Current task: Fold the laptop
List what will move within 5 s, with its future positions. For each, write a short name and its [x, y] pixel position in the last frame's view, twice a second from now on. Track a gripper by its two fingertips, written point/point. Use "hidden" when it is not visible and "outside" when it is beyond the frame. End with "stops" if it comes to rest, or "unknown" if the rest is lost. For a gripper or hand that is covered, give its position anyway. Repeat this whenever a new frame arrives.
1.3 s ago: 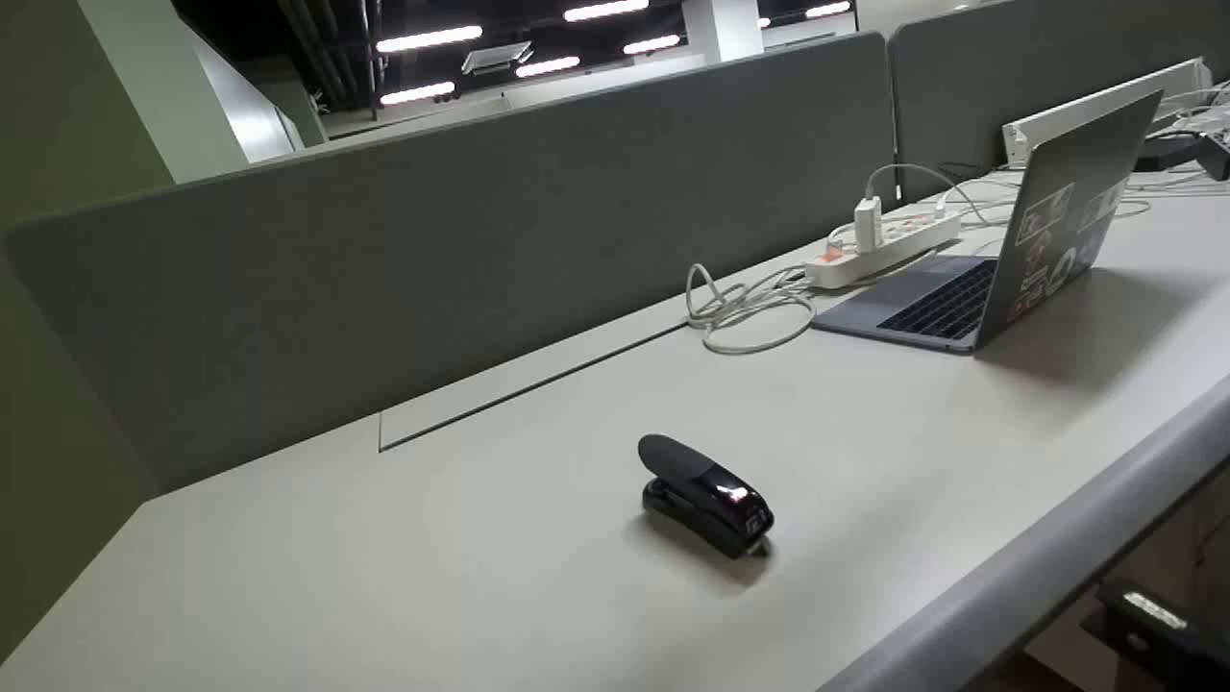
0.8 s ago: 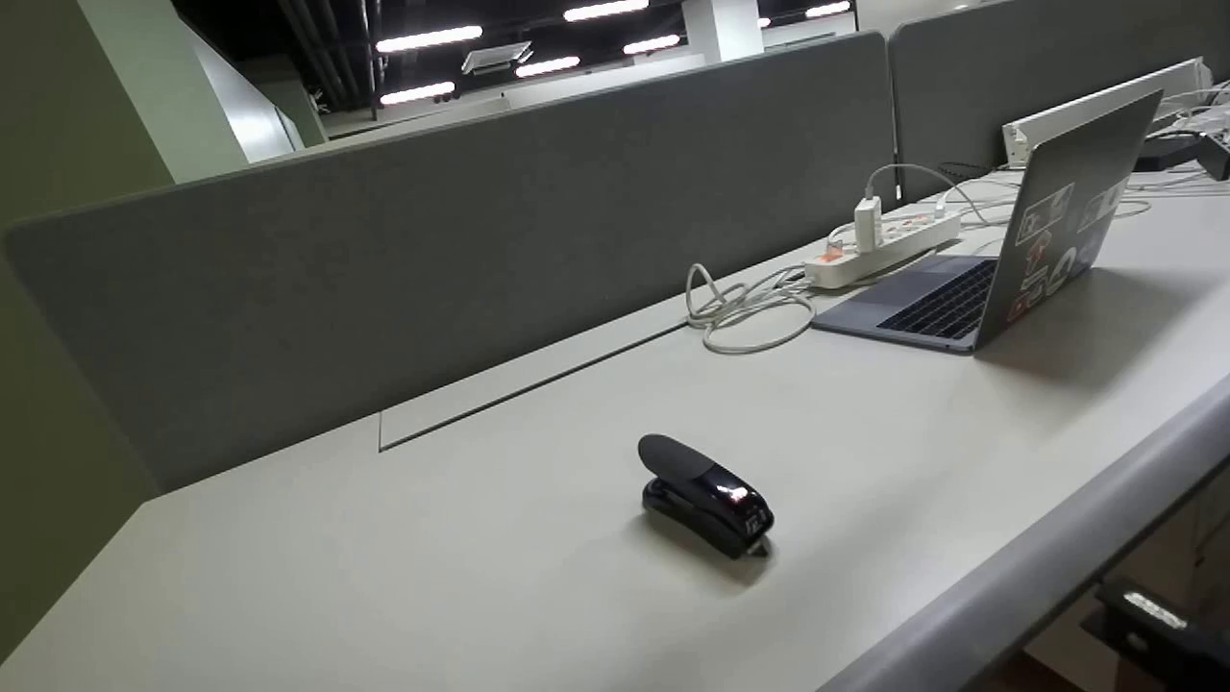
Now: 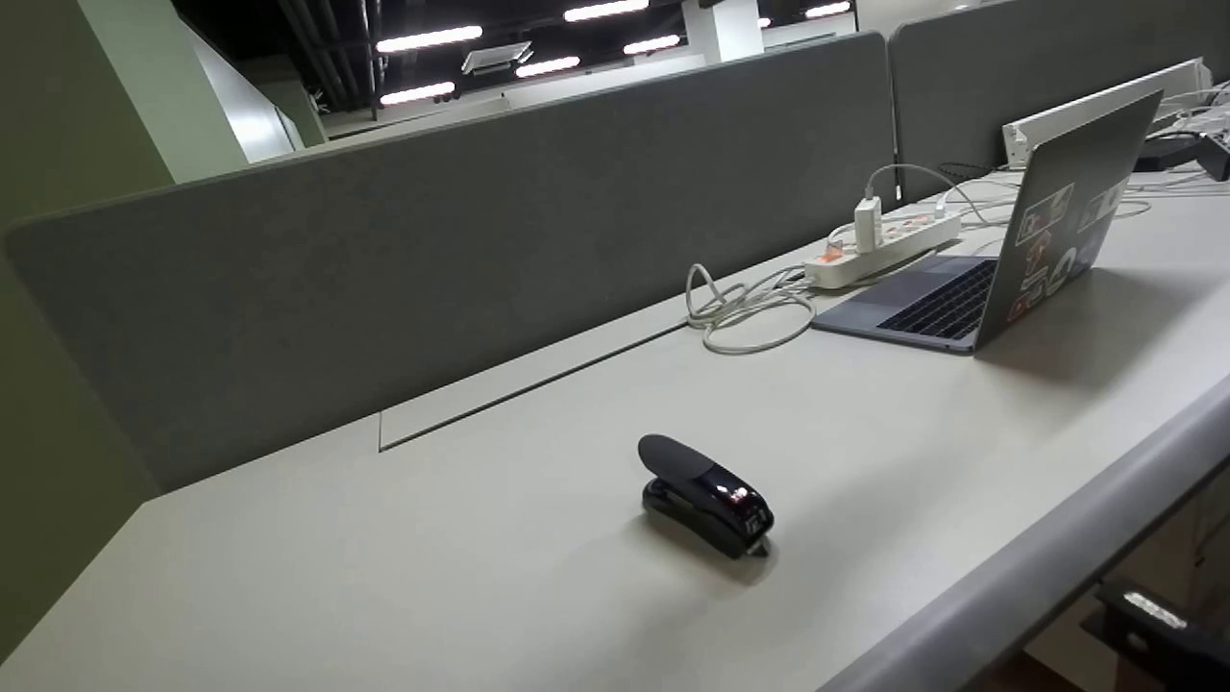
black robot gripper: outside outside [922, 156]/[1017, 142] [974, 157]/[1076, 135] [1078, 148]/[1165, 110] [1088, 108]/[1165, 73] [1097, 68]/[1166, 36] [1123, 57]/[1187, 26] [1159, 67]/[1221, 34] [1133, 110]/[1195, 75] [1126, 127]/[1186, 90]

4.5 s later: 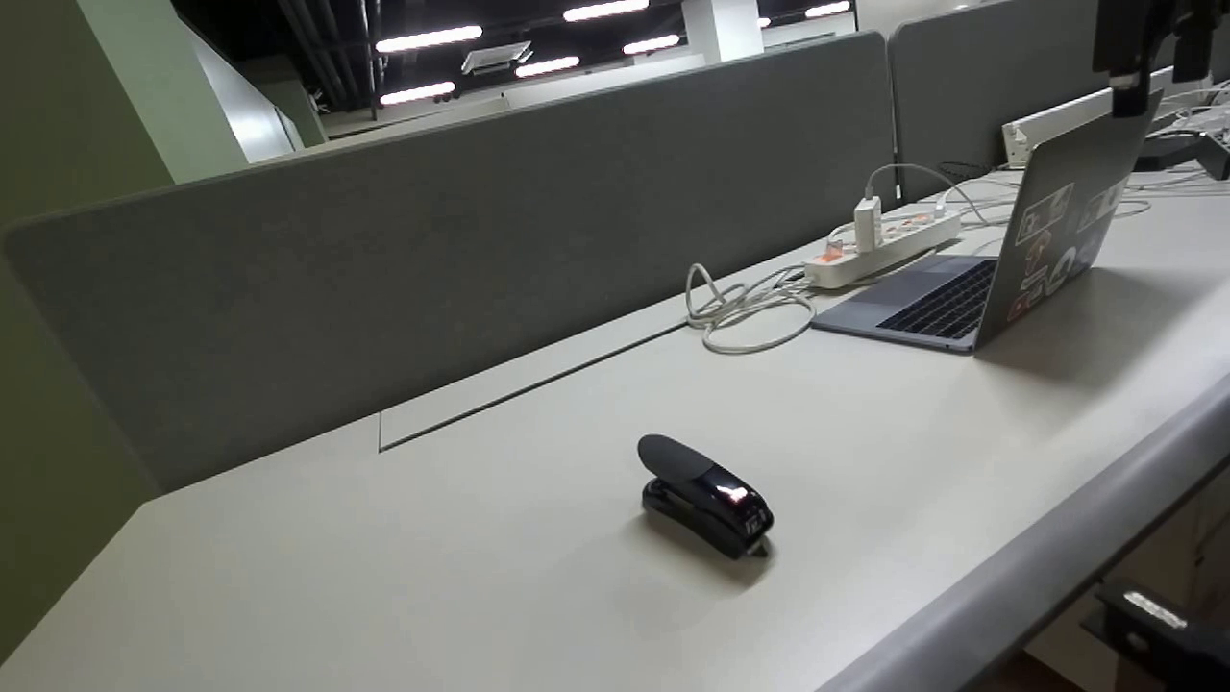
gray laptop with stickers: [1007, 254] [1007, 254] [1007, 254] [1002, 255] [996, 256] [984, 258] [970, 261] [963, 265] [958, 271] [954, 276] [952, 286]
black robot gripper: [1130, 113]/[1192, 79] [1126, 128]/[1186, 91] [1126, 138]/[1186, 100] [1104, 139]/[1160, 101] [1081, 140]/[1133, 102] [1036, 150]/[1085, 114] [987, 161]/[1034, 127] [955, 181]/[999, 148] [929, 204]/[969, 172] [903, 227]/[940, 196] [901, 250]/[937, 221]

